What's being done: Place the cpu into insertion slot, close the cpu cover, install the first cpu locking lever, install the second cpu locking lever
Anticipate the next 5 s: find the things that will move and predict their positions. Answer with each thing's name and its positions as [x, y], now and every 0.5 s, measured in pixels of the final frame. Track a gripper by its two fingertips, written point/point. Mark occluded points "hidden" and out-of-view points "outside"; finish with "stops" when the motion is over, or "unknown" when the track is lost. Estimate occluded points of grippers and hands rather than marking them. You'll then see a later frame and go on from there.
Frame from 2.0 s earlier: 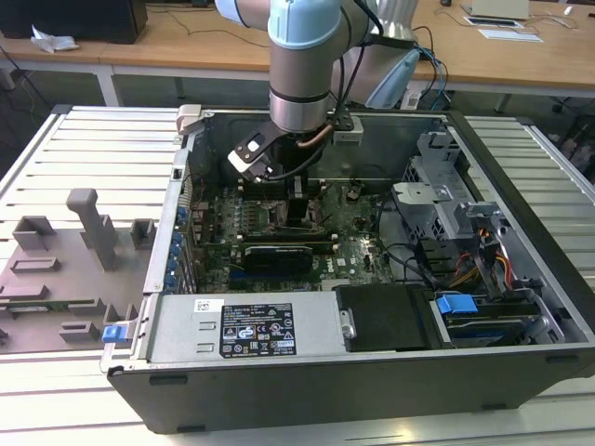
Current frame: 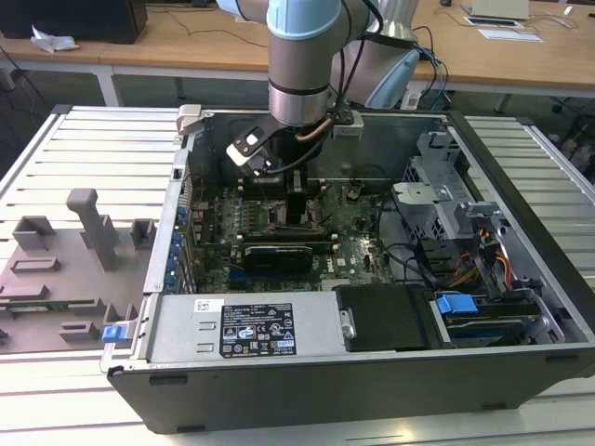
gripper: [293, 221]/[292, 200] [293, 208]/[293, 200] [293, 202]/[293, 198] [293, 198]/[293, 198] [293, 198]/[293, 198] [293, 197]/[293, 197] [294, 195]/[294, 195] [294, 188]/[294, 188] [295, 179]/[295, 179] [296, 172]/[296, 171] [296, 170]/[296, 170]

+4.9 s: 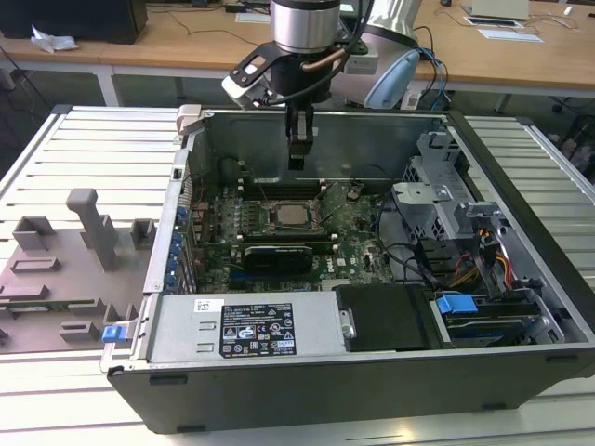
gripper: [296, 170]/[296, 170] [296, 170]/[296, 170] [299, 170]/[299, 170] [311, 170]/[311, 170] [329, 170]/[329, 170] [342, 170]/[342, 170] [352, 170]/[352, 170] [362, 173]/[362, 173] [362, 178]/[362, 178] [359, 188]/[359, 188] [358, 194]/[358, 194]

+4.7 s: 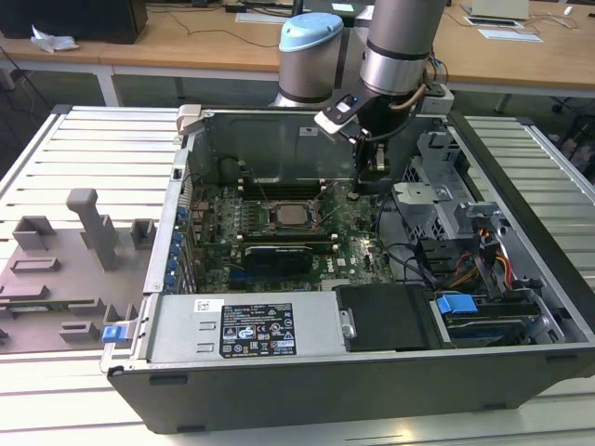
metal CPU socket cover: [326, 203] [325, 203] [324, 202] [322, 201] [321, 201] [320, 200] [318, 199] [316, 199] [314, 198] [312, 198] [299, 205]
gripper: [359, 191]/[358, 191] [357, 195]/[357, 194] [351, 196]/[351, 196] [341, 196]/[341, 196] [338, 197]/[337, 196] [335, 197]/[335, 197] [331, 198]/[331, 197] [329, 198]/[329, 198] [325, 199]/[325, 199] [323, 199]/[323, 199] [319, 200]/[319, 200]

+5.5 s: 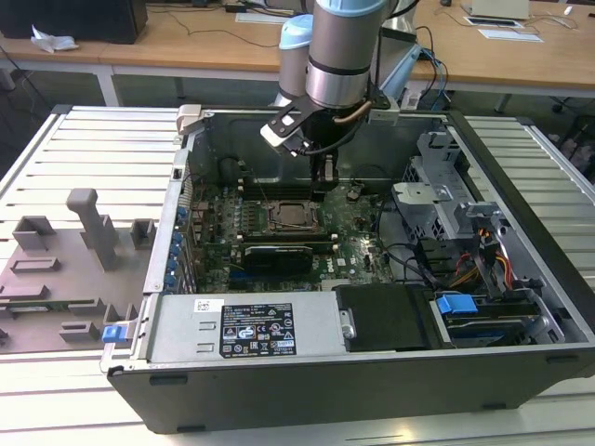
gripper: [316, 201]/[316, 201] [313, 203]/[313, 203] [312, 204]/[312, 204] [309, 205]/[309, 205] [307, 207]/[307, 206] [305, 208]/[305, 208] [303, 210]/[302, 210] [300, 211]/[300, 211] [297, 213]/[297, 213] [295, 215]/[295, 214] [293, 216]/[293, 216]

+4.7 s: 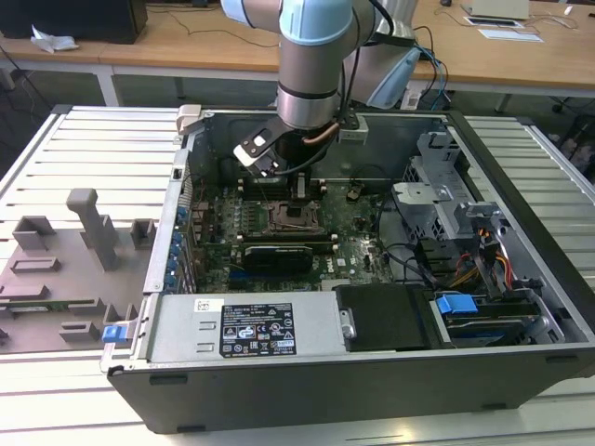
gripper: [294, 216]/[294, 215] [293, 215]/[293, 215] [297, 212]/[297, 212] [297, 207]/[297, 207] [298, 204]/[298, 204] [298, 201]/[298, 201] [298, 197]/[298, 196] [299, 190]/[299, 190] [300, 184]/[299, 184] stops

